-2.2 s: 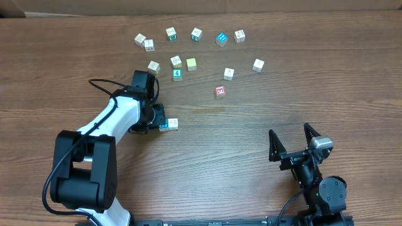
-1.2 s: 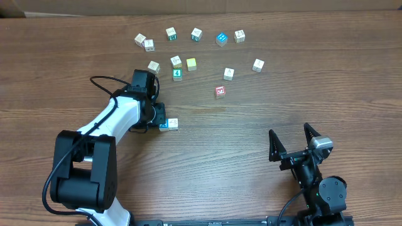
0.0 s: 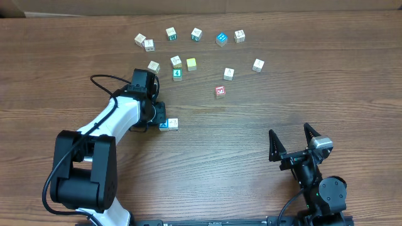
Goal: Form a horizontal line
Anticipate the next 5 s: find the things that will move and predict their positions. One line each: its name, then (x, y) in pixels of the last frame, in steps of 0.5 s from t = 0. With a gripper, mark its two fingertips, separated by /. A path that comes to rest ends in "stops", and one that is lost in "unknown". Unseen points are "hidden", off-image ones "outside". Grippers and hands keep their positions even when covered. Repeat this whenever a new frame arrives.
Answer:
robot's left gripper: (157, 119)/(157, 119) (157, 119)/(158, 119) (154, 118)/(154, 118) (129, 105)/(131, 104) (110, 108)/(136, 98) (115, 107)/(140, 98) stops
robot's right gripper: (272, 130)/(303, 124) (272, 130)/(303, 124) (272, 130)/(303, 124) (272, 130)/(303, 124) (272, 130)/(303, 124) (272, 130)/(303, 124) (272, 130)/(303, 124) (279, 127)/(311, 124) (276, 128)/(306, 124) (279, 132)/(308, 125) (292, 116)/(325, 109)

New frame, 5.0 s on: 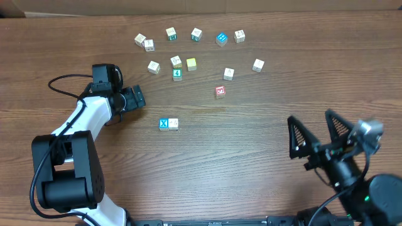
robot's right gripper: (292, 116)/(325, 109) (284, 45)/(321, 40) (249, 45)/(280, 49) (252, 57)/(252, 57) (228, 64)/(247, 66) (220, 70)/(240, 72) (212, 77)/(233, 77) (213, 68)/(235, 69) (217, 63)/(238, 66) (223, 70)/(237, 73) (225, 71)/(234, 73)

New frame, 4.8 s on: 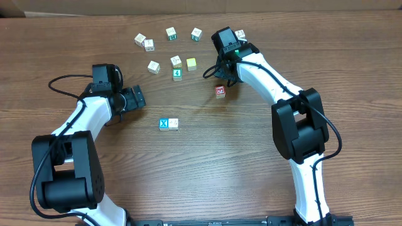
white letter cube: hidden hidden hidden hidden hidden (222, 102) hidden hidden (217, 85) (211, 95) (202, 109)
robot's right gripper: (223, 71)/(236, 73) (224, 71)/(235, 73) (225, 72)/(235, 74) (228, 73)/(233, 74) (230, 71)/(235, 72) (222, 88)/(228, 89) (216, 101)/(222, 102) (221, 83)/(227, 84) (219, 82)/(225, 83) (211, 91)/(216, 92) (201, 107)/(206, 107)

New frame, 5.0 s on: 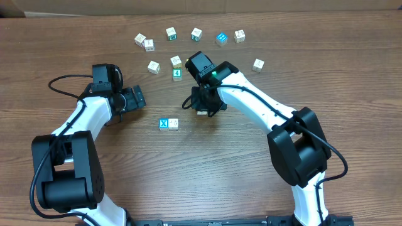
white letter cube: (202, 109) (209, 108) (211, 110) (211, 110) (211, 111) (209, 114) (206, 116) (204, 118) stops
robot's right gripper: (201, 107)/(206, 107) (207, 106)/(213, 106) (210, 108)/(216, 108) (210, 107)/(216, 107) (211, 109)/(216, 109) (209, 112)/(214, 112) (205, 114)/(211, 114) (202, 116)/(208, 115) (202, 117)/(208, 117) (198, 120)/(213, 119) (196, 108)/(212, 108)

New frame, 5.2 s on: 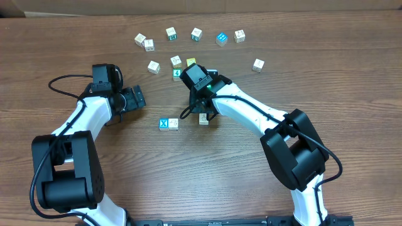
robot's right gripper: (197, 104)/(214, 104) (211, 104)/(228, 106) (212, 108)/(236, 110) (221, 109)/(227, 109) (222, 109)/(226, 110) (224, 112)/(224, 112) (215, 116)/(215, 116) (213, 115)/(213, 115) (207, 118)/(207, 118) (206, 119)/(206, 119) (210, 117)/(210, 117)

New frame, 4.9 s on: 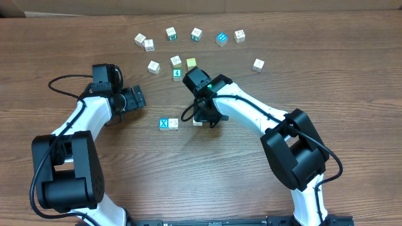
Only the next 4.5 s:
robot's right gripper: (209, 117)/(209, 117) (210, 117)/(210, 117) (210, 117)/(210, 117) (210, 116)/(210, 116) (209, 116)/(210, 116) (207, 117)/(207, 117) (203, 119)/(203, 119) (199, 121)/(199, 121) (199, 121)/(199, 121) (202, 117)/(202, 117)

